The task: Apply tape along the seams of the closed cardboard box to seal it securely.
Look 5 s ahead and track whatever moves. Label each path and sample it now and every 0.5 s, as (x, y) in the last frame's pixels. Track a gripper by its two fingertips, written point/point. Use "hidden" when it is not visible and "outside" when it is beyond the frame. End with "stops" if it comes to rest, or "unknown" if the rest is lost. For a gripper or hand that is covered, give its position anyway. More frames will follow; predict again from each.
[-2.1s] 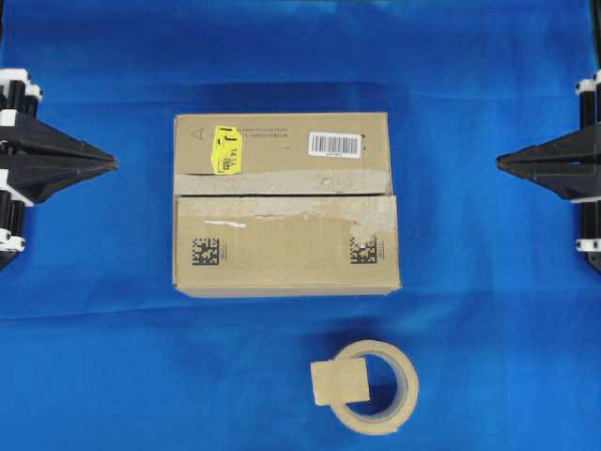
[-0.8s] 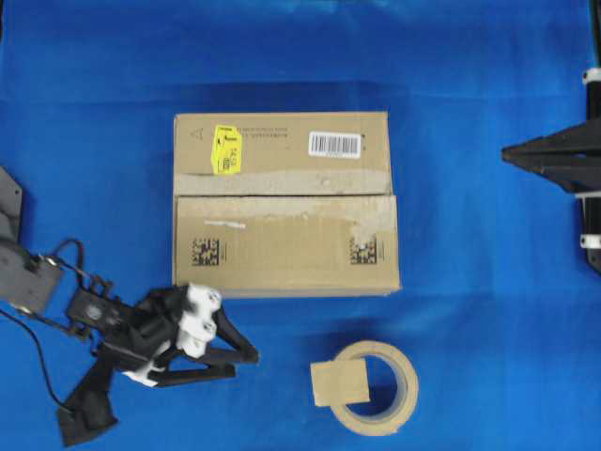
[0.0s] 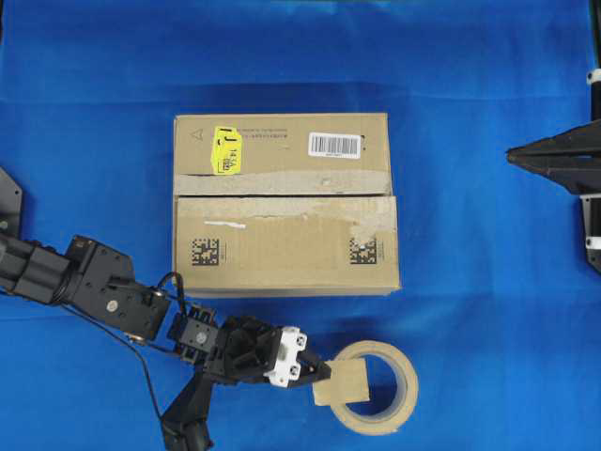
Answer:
square piece of tan tape: (340, 381) (337, 380) (328, 364) (323, 296) (324, 214) (313, 204) (301, 194) (294, 187) stops
roll of tan tape: (374, 388) (368, 386) (360, 384) stops
robot's left gripper: (330, 380)/(305, 379) (312, 375)/(310, 375) (307, 375)/(305, 375) (306, 291)/(304, 292) (301, 206)/(299, 207) (281, 192)/(278, 193) (270, 186)/(268, 187) stops
robot's right gripper: (523, 165)/(522, 155) (521, 167)/(520, 156) (520, 167)/(519, 157) (506, 172)/(505, 162) (498, 174)/(497, 165) (490, 177)/(490, 168) (464, 184)/(463, 175) (385, 187)/(384, 174) (301, 205)/(302, 164) (287, 215)/(289, 179) (286, 208)/(289, 174)

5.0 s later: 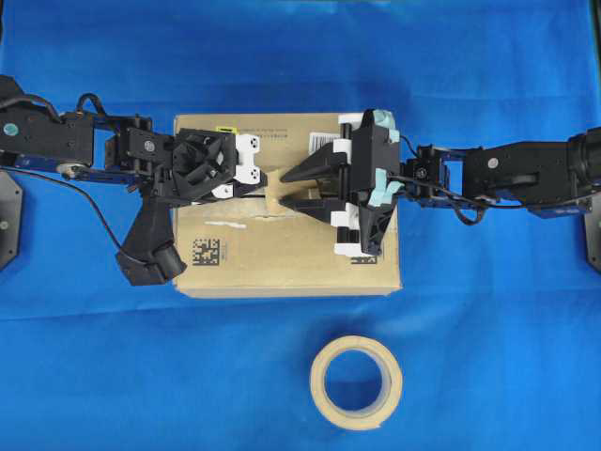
robot's left gripper: (266, 187)/(263, 188) (267, 187)/(259, 189) (292, 188)/(255, 195) (280, 192)/(239, 198) (274, 197)/(232, 202) (289, 169)/(259, 196) (281, 180)/(280, 184) (289, 190)/(288, 194) (285, 182)/(285, 187) (255, 175)/(255, 179) (279, 201)/(278, 205)
robot's right gripper: (286, 208)/(289, 174) (286, 208)/(289, 174) (286, 208)/(289, 174) (286, 212)/(289, 178) (287, 213)/(290, 180) (297, 209)/(300, 173) (306, 145)/(307, 138) (270, 178)/(271, 172) (272, 183)/(273, 177) (300, 188)/(301, 182) (296, 180)/(297, 174)

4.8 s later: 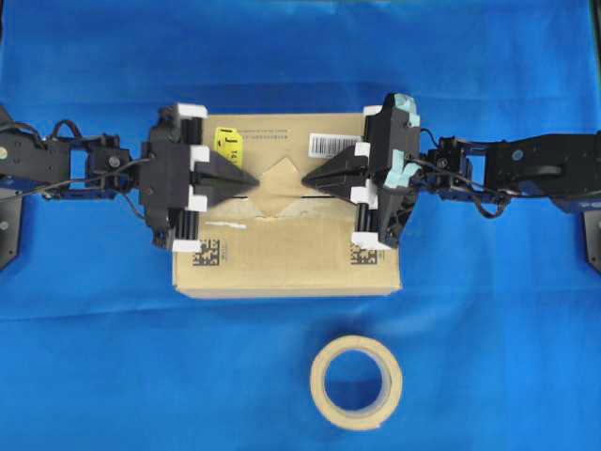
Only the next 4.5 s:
robot's left gripper: (256, 184)/(256, 188) (290, 216)/(290, 220) (284, 211)/(284, 215) (249, 194)/(249, 198) (236, 202)/(236, 206) (187, 188)/(186, 192) (88, 185)/(87, 190) (81, 199)/(80, 203) stops
robot's right gripper: (310, 187)/(311, 181) (276, 182)/(277, 175) (276, 194)/(277, 188) (277, 207)/(278, 200) (292, 226)/(293, 219) (362, 207)/(362, 199) (486, 205)/(485, 197) (504, 213)/(503, 206) stops

